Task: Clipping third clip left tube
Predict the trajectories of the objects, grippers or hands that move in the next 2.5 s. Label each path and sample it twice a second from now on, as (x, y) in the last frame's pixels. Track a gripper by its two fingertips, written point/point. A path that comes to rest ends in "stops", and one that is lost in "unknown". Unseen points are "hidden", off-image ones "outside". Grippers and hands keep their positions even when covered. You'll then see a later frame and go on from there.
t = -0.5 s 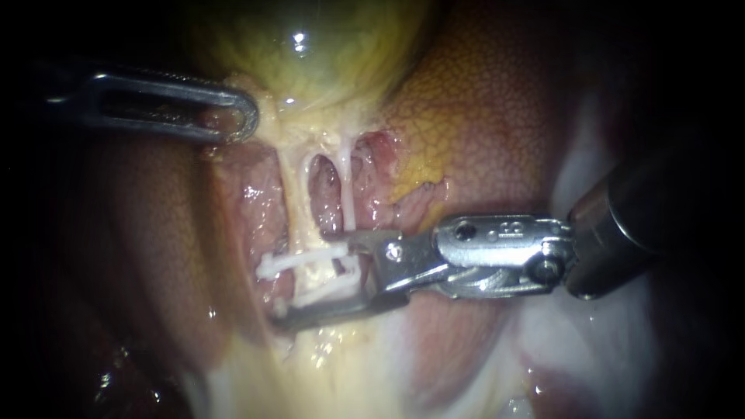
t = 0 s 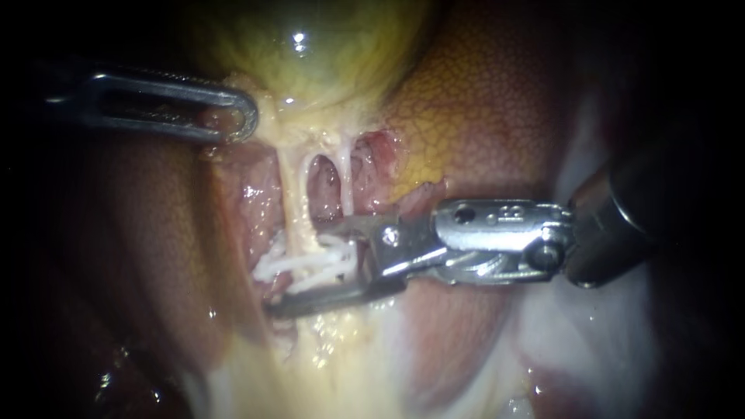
white surgical clip: (310, 267) (303, 226) (280, 214) (279, 195) (277, 185) (276, 180)
right gripper: (261, 248)/(264, 308) (255, 196)/(255, 272) (224, 189)/(237, 267) (220, 174)/(239, 242) (216, 176)/(228, 220) (213, 179)/(218, 207)

